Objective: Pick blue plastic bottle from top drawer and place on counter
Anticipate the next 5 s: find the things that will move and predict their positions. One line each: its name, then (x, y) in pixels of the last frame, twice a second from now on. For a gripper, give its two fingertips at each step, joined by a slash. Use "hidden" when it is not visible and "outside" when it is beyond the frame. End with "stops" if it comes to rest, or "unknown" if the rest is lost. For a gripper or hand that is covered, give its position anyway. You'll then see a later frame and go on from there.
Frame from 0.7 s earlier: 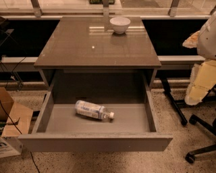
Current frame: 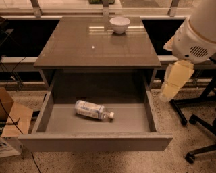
robot gripper with yellow fingers: (164, 47)/(164, 99) (154, 54)/(152, 101) (144, 60)/(140, 103) (135, 66)/(131, 106) (122, 75)/(122, 110) (112, 82)/(111, 116) (102, 88)/(98, 119) (96, 94)/(89, 120) (97, 101)/(91, 120) (99, 105)/(95, 117) (99, 101)/(96, 111)

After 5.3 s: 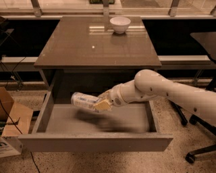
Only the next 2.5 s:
clear plastic bottle with blue label: (90, 103) (97, 85) (103, 67) (100, 54) (97, 41) (90, 45)
robot gripper with yellow fingers: (98, 97)/(94, 106) (105, 77)/(102, 88) (111, 58)/(109, 70) (108, 45)/(107, 57) (105, 32)/(104, 44) (98, 38)/(97, 48)

